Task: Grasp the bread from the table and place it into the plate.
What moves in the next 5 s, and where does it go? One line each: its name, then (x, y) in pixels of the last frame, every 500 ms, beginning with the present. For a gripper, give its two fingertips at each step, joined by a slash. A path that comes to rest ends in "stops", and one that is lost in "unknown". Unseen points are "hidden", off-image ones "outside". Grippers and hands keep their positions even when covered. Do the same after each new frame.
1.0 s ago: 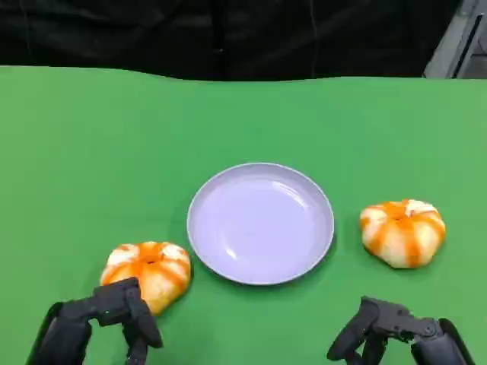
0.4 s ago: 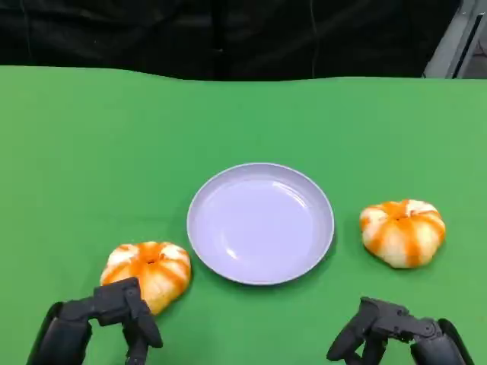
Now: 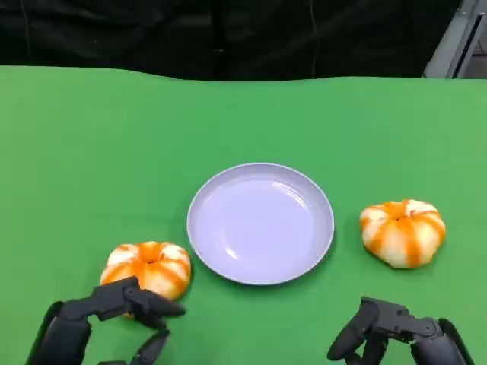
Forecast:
orange-striped bread bun: (146, 278) (146, 278) (146, 278) (145, 278) (143, 274) (142, 253) (160, 246) (207, 233) (237, 231) (240, 245) (240, 248)
left gripper: (167, 332)/(183, 311) (173, 351)/(156, 234) (177, 323)/(168, 212) (164, 316)/(167, 233) (154, 305)/(166, 247) (154, 282)/(164, 238) (163, 277)/(182, 236) (205, 265)/(228, 227) (238, 260)/(260, 219) (245, 284)/(263, 202) (238, 289)/(248, 194)
right gripper: (347, 352)/(330, 357) (341, 352)/(324, 356) (336, 352)/(318, 355) (334, 352)/(316, 355) (333, 351)/(315, 355) (333, 351)/(315, 353) (330, 351)/(312, 353) (326, 355)/(308, 358) (324, 361)/(306, 363) (324, 362)/(305, 363) (321, 359)/(303, 362)

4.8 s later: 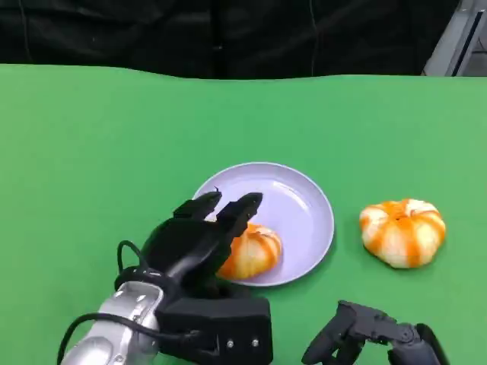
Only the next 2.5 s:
left gripper: (248, 292)/(261, 195) (223, 284)/(228, 193) (196, 284)/(205, 218) (150, 302)/(172, 287) (127, 313)/(153, 322) (128, 314)/(152, 322)
right gripper: (323, 359)/(304, 362) (319, 358)/(300, 361) (321, 358)/(303, 361) (332, 362)/(313, 363) (336, 363)/(318, 363) (336, 363)/(317, 363)

